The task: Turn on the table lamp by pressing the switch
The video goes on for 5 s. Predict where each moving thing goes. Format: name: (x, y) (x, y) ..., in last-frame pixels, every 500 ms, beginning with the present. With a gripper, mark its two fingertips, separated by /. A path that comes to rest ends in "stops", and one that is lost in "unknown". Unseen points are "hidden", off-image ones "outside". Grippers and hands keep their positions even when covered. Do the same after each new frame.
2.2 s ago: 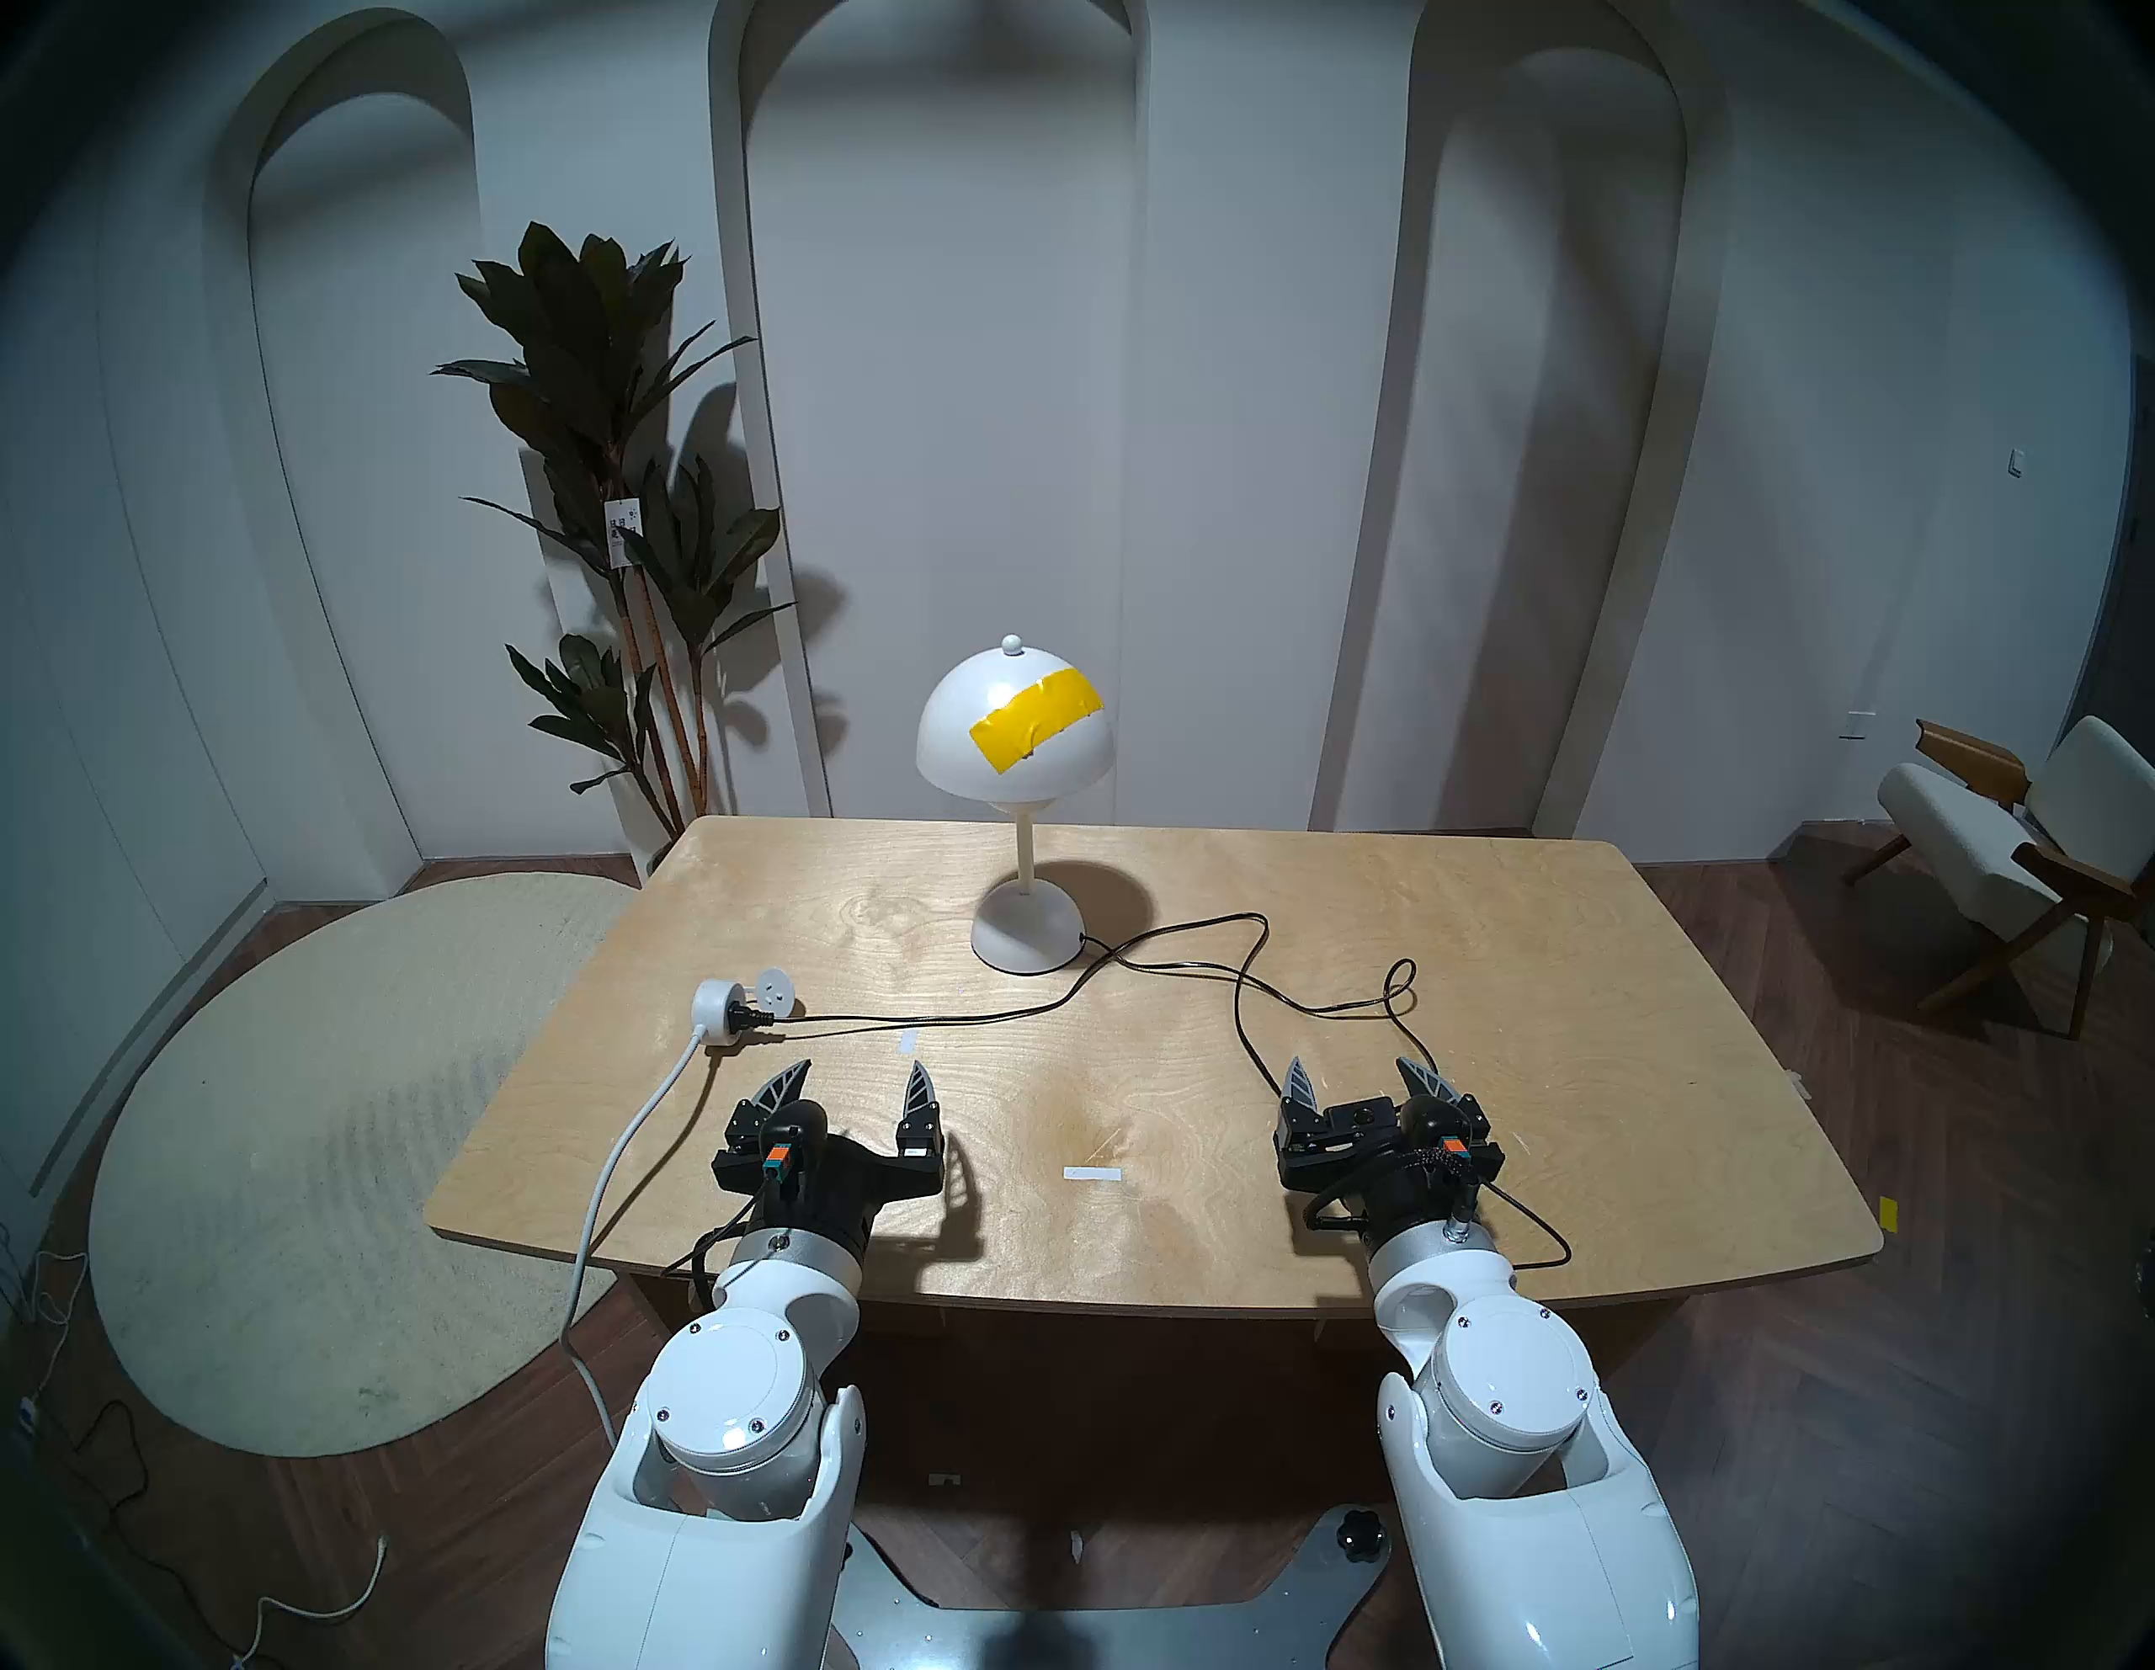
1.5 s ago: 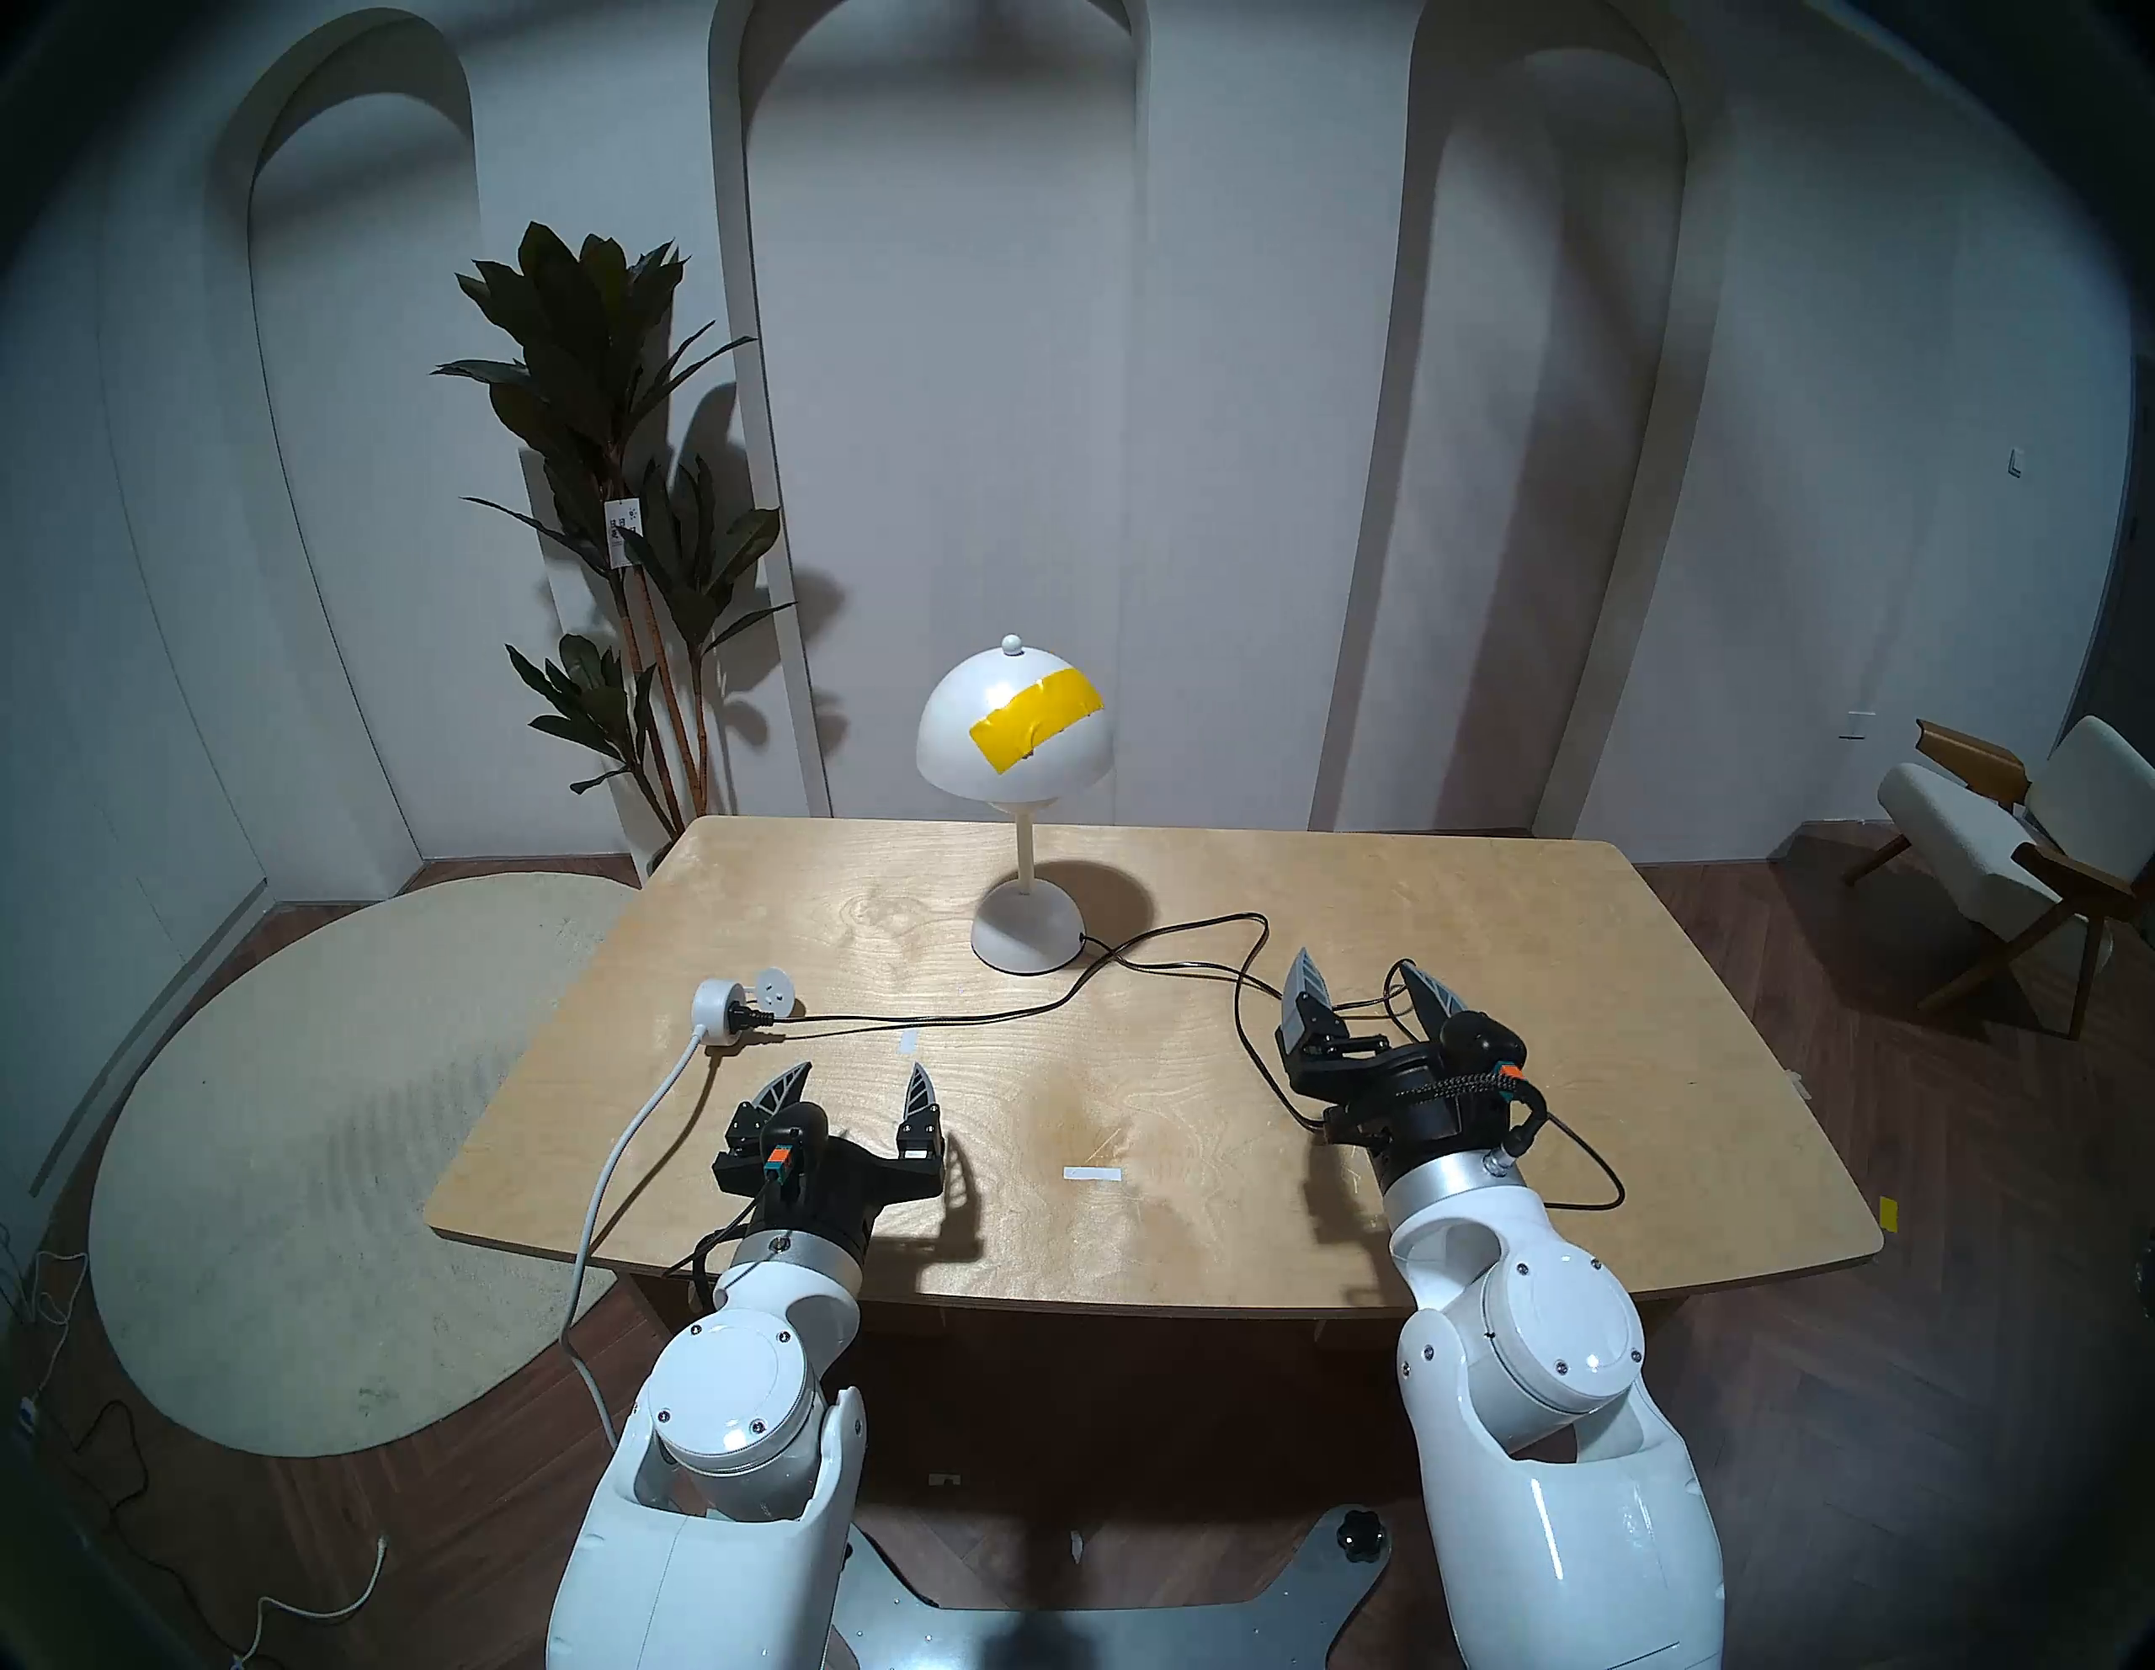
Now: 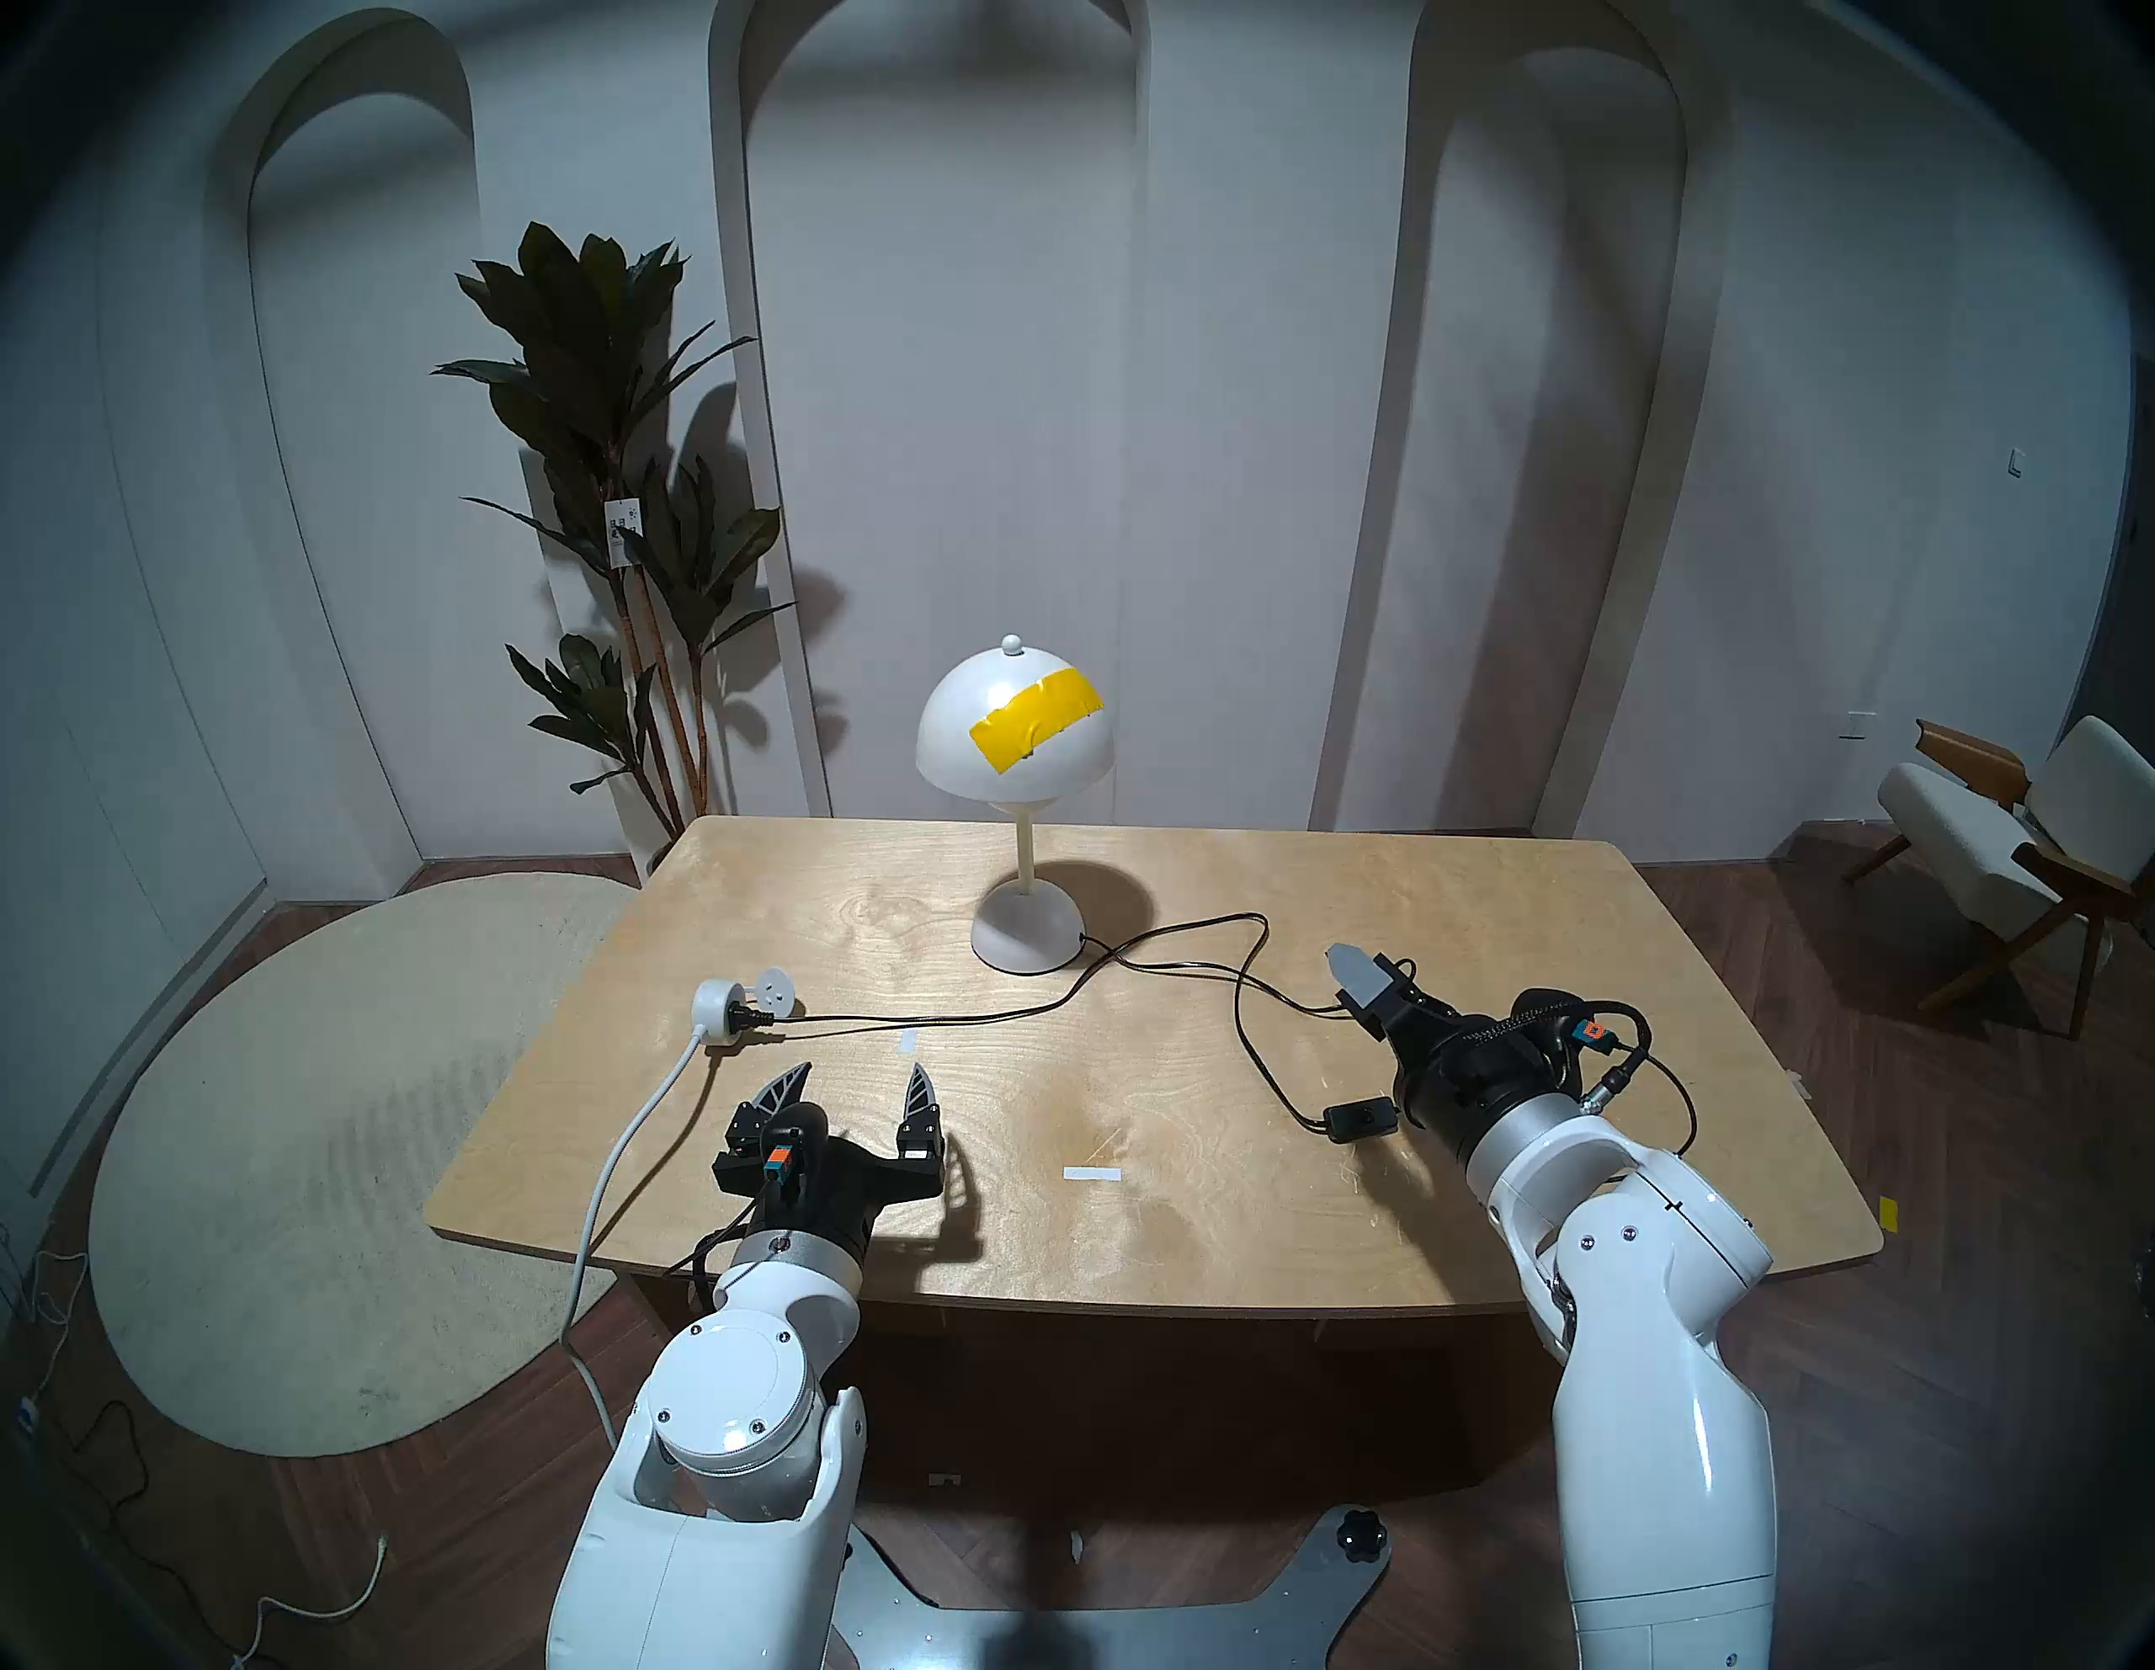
robot's right gripper: (1371, 999)/(1320, 946) (1377, 1005)/(1338, 947) (1368, 1030)/(1345, 968) (1347, 990)/(1345, 919) (1393, 1041)/(1388, 972) (1391, 1049)/(1386, 981) (1383, 1060)/(1378, 990) (1372, 1055)/(1366, 986) (1352, 1058)/(1343, 989) (1351, 1065)/(1342, 995) (1366, 1073)/(1358, 1002)

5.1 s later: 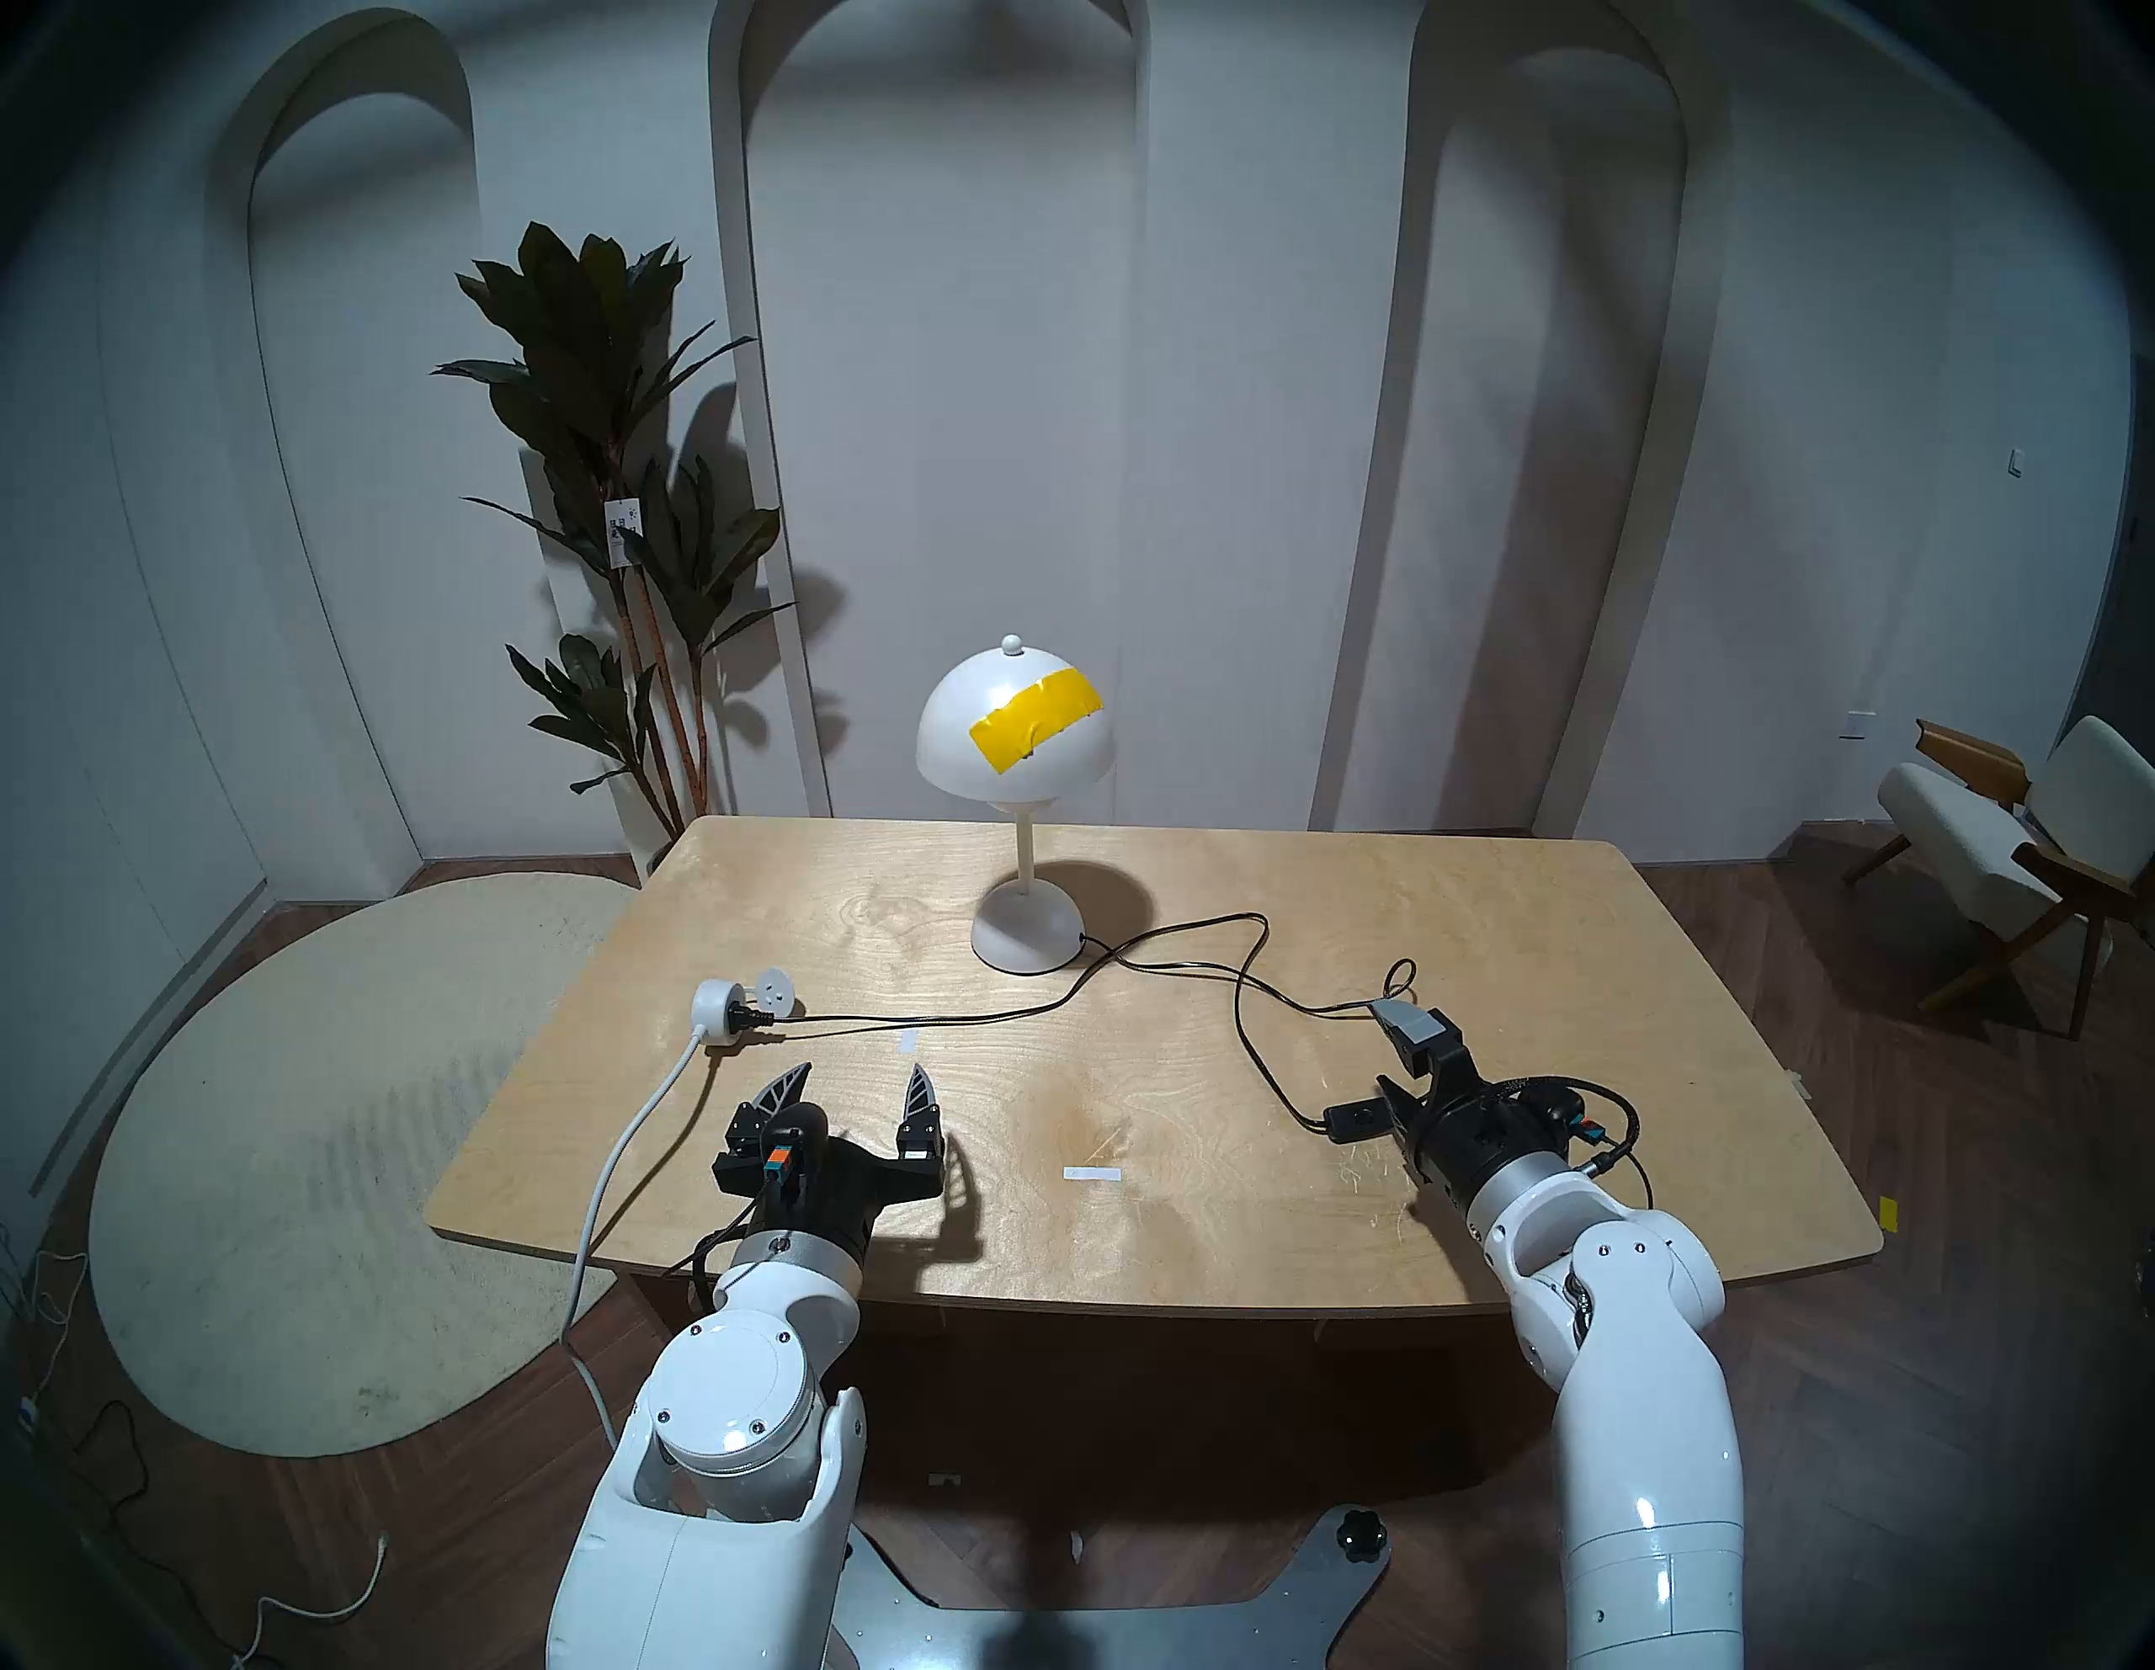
robot's right gripper: (1368, 1071)/(1359, 1000) (1346, 1047)/(1338, 973) (1326, 1073)/(1320, 998) (1327, 1078)/(1322, 1004) (1339, 1076)/(1335, 1001) (1321, 1057)/(1316, 978) (1349, 1041)/(1348, 961) (1383, 1068)/(1383, 989) (1372, 1064)/(1371, 986) stops

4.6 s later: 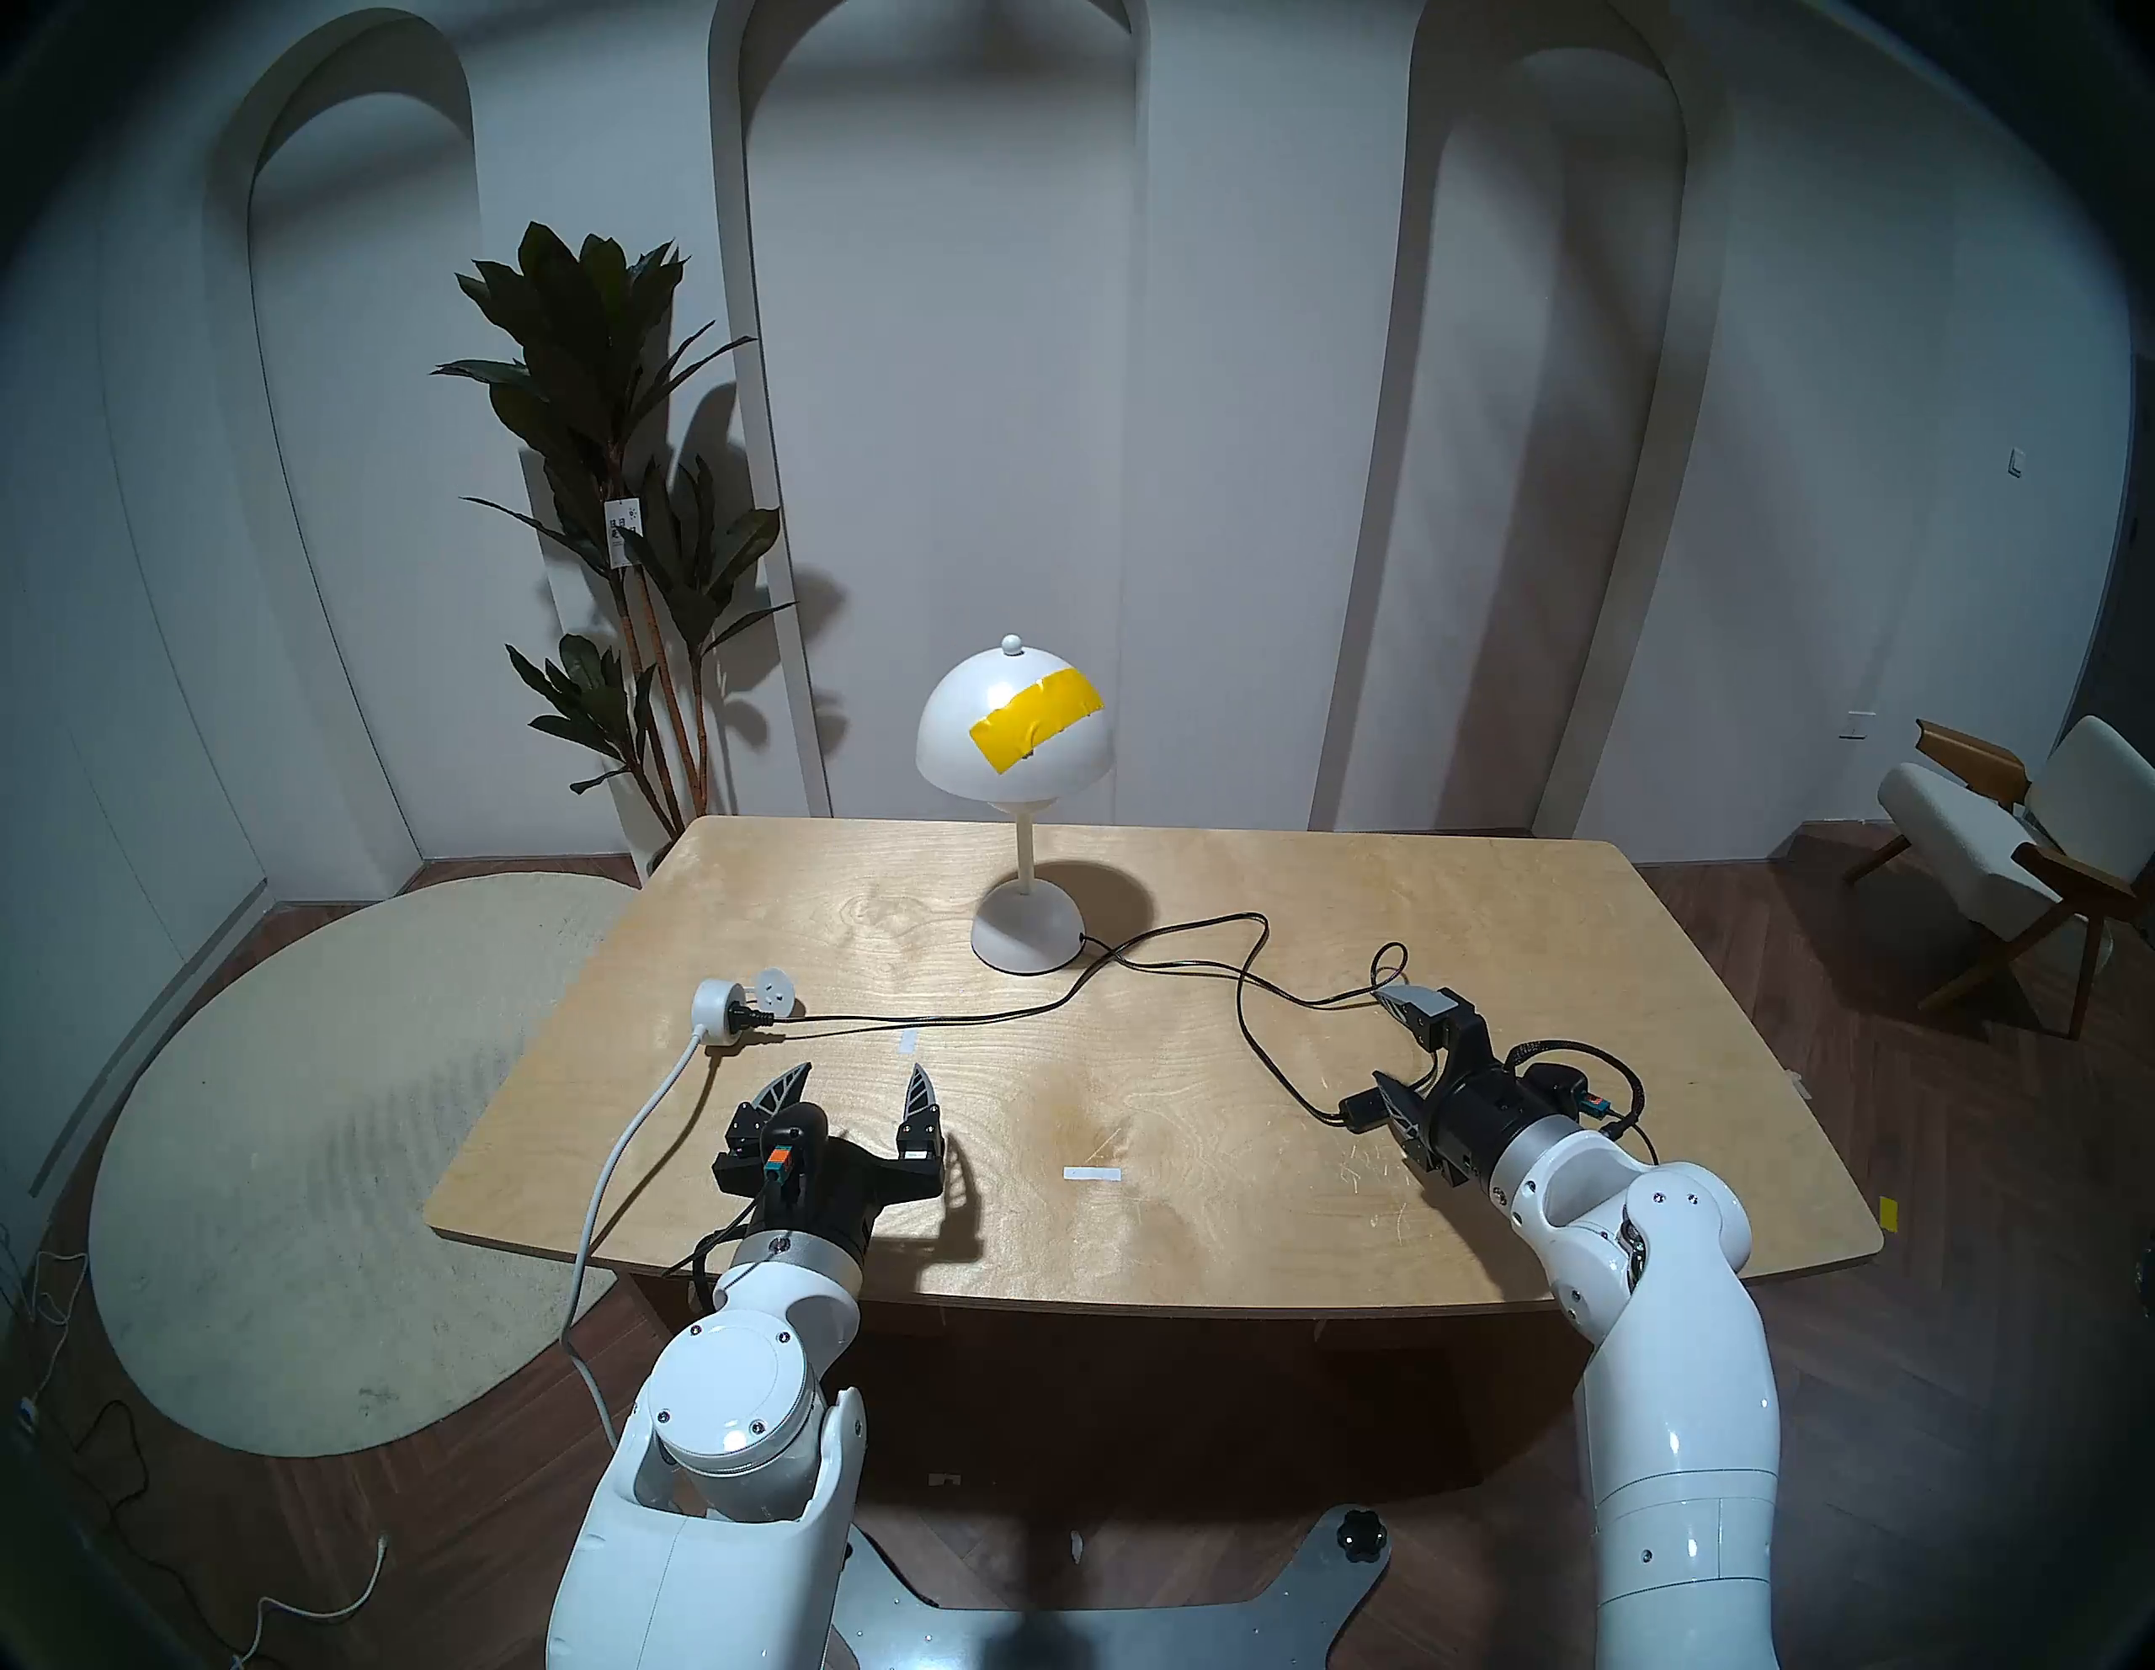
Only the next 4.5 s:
robot's right gripper: (1364, 1067)/(1362, 989) (1360, 1073)/(1357, 996) (1365, 1035)/(1358, 958) (1498, 896)/(1469, 826) (1676, 817)/(1603, 770) (1709, 775)/(1611, 768) (1703, 773)/(1606, 787) (1703, 777)/(1607, 782) (1658, 791)/(1566, 789) (1656, 779)/(1564, 777)

